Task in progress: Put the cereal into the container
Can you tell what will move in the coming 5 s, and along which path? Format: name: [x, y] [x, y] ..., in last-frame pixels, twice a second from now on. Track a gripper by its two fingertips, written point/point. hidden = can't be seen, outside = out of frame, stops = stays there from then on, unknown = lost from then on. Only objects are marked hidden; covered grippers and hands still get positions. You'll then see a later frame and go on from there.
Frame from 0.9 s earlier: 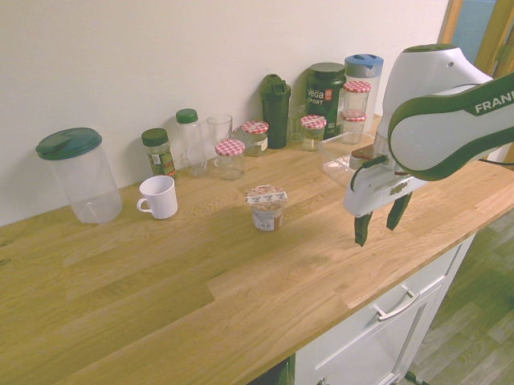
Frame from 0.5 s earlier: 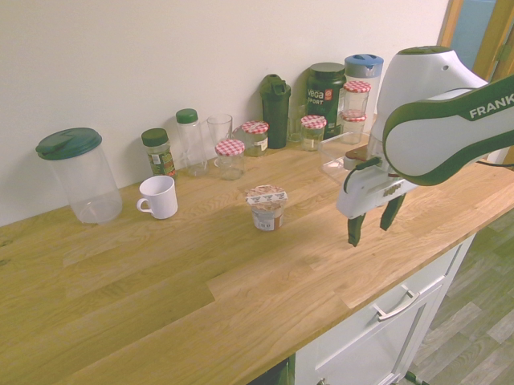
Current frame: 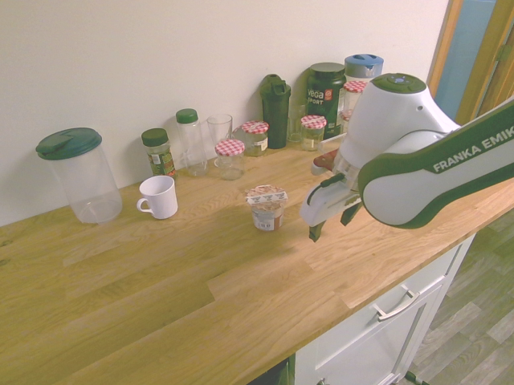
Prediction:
small cereal cup: [267, 208] [267, 208] [259, 207] [254, 207] [257, 200] [270, 174] [291, 148] [362, 124] [375, 134] [373, 153] [373, 164]
robot gripper: [313, 241]/[344, 225] [273, 226]/[303, 213] [253, 223]/[283, 210] [240, 222]/[269, 208] [241, 214]/[271, 200] [254, 185]/[284, 174] [275, 156]/[304, 148] [345, 132]/[371, 126] [359, 143]/[384, 137] [359, 162]/[384, 155] [359, 174]/[384, 166]

